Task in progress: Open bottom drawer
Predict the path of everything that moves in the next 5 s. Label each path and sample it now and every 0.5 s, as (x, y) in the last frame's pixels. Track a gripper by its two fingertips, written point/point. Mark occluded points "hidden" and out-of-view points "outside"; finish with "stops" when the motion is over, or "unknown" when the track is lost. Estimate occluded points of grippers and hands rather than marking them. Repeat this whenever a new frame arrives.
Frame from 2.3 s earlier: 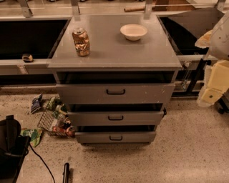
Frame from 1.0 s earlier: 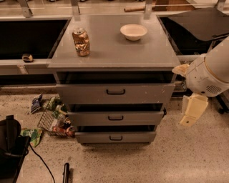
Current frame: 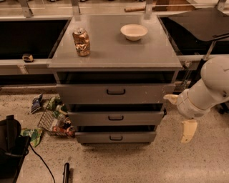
robot gripper: (164, 97)/(183, 142) (159, 107)/(176, 148) (156, 111)/(172, 150) (154, 113)/(168, 152) (152, 119)/(164, 155) (150, 125)/(159, 159) (149, 128)/(157, 161) (146, 130)/(153, 161) (142, 132)/(149, 161) (139, 131)/(146, 158) (137, 129)/(143, 155)

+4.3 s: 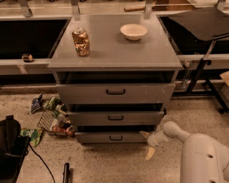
gray drawer with black handle: (116, 133) (116, 133) (116, 133) (116, 133) (116, 135) (116, 138) (116, 141) stops
robot gripper: (140, 132)/(146, 159) (138, 130)/(144, 156) (135, 129)/(141, 155) (133, 130)/(137, 154) (132, 134)/(134, 150) (131, 139)/(133, 147) (131, 144)/(132, 148) (130, 144)/(131, 147) (130, 145)/(131, 147) (130, 137)/(134, 157) (130, 133)/(137, 161)

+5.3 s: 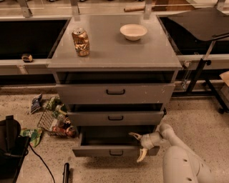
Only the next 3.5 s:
gray drawer with black handle: (116, 142) (116, 142) (116, 142) (116, 142) (116, 143) (116, 147) (116, 149) (116, 149)
robot gripper: (129, 133)/(137, 162) (124, 139)/(134, 166) (122, 142)/(131, 169) (121, 143)/(129, 170) (120, 147)/(125, 167) (121, 155)/(123, 162) (122, 159)/(123, 161) (123, 158)/(123, 161)

